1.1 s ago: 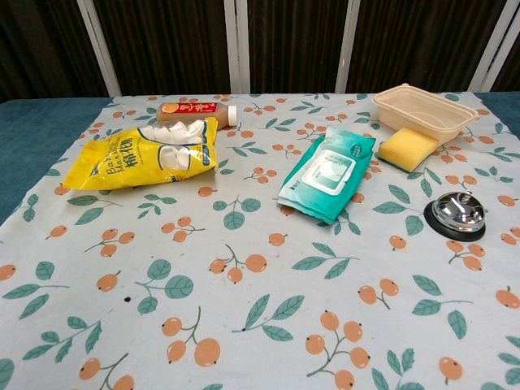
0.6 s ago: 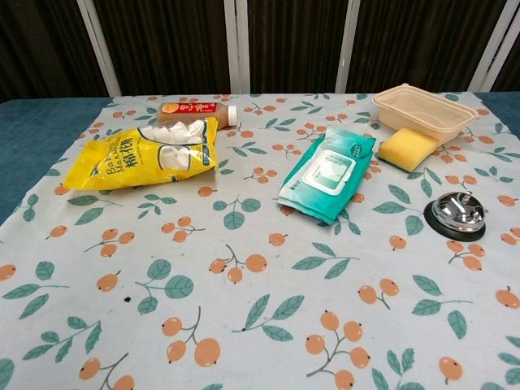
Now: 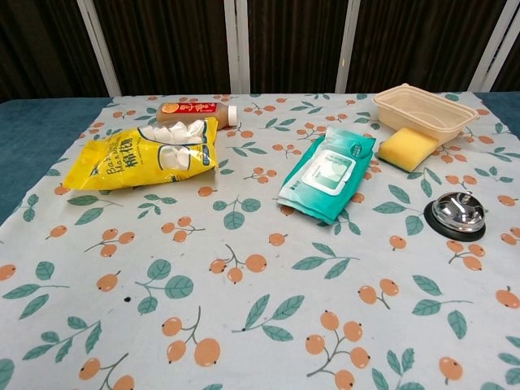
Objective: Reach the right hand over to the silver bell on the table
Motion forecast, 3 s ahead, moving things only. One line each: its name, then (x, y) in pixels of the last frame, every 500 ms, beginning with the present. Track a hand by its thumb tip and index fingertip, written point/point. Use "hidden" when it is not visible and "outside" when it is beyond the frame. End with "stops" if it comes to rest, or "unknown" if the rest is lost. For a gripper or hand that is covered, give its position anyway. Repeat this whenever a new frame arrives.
five-fingered robot hand: outside (509, 164)/(486, 140) (463, 180)/(404, 159) (444, 196)/(394, 176) (446, 178)/(393, 156) (456, 136)/(397, 111) outside

